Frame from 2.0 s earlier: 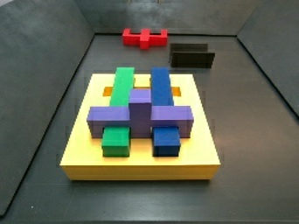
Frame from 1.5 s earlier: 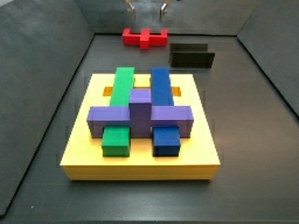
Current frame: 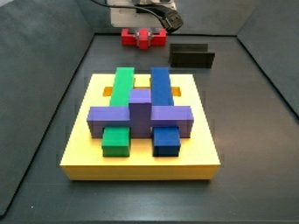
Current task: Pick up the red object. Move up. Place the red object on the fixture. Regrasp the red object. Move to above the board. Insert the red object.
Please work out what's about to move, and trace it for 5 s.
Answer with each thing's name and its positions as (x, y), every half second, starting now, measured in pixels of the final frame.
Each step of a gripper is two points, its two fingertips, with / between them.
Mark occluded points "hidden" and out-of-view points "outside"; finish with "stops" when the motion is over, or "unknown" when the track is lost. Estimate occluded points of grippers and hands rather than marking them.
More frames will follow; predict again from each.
red three-pronged block: (143, 38) (144, 36) (142, 37) (142, 35) (149, 28) (156, 20) (166, 22) (176, 22) (185, 19) (196, 25) (201, 33)
robot gripper: (138, 44)/(149, 44) (138, 43)/(150, 43) (137, 43)/(148, 43) (136, 41)/(148, 41) (143, 32)/(156, 33) (150, 24)/(164, 25) (161, 22)/(176, 23) (172, 18)/(187, 20) (181, 13)/(197, 15) (192, 21)/(208, 22) (196, 29)/(212, 29)

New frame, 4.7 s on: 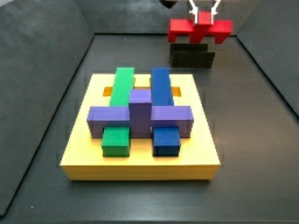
red three-pronged block: (200, 28) (200, 36) (197, 42) (195, 47) stops
robot gripper: (196, 24)/(212, 24) (195, 32)/(211, 32) (192, 38)/(208, 39) (183, 44)/(214, 45) (185, 36)/(220, 36) (185, 36)/(220, 37) (184, 37)/(218, 37) (184, 36)/(217, 36) (183, 33)/(216, 33) (183, 35)/(216, 35) (184, 38)/(215, 38)

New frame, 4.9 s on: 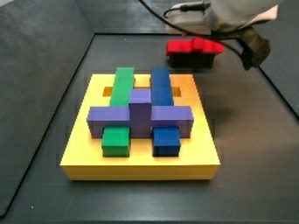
red three-pronged block: (195, 47) (195, 47) (194, 48) (193, 46) (194, 44) (197, 36) (202, 19) hidden hidden hidden hidden
robot gripper: (184, 36)/(216, 36) (182, 44)/(213, 44) (186, 45)/(207, 45) (189, 42)/(204, 42) (190, 40)/(205, 40) (193, 31)/(208, 31) (197, 14)/(213, 14) outside outside outside outside

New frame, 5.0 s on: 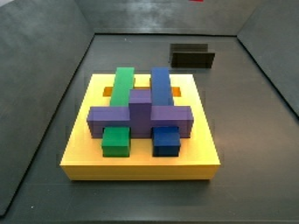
red three-pronged block: hidden hidden (141, 5) (134, 34) (137, 53) (139, 54) (142, 56) (140, 65) (139, 69) stops
robot gripper: outside outside outside (119, 22)/(144, 20) (124, 44)/(148, 43) (126, 45)/(149, 44) (130, 48)/(153, 47) (128, 57)/(151, 56) (127, 61)/(150, 61) (127, 63)/(150, 62) (127, 64)/(150, 64)

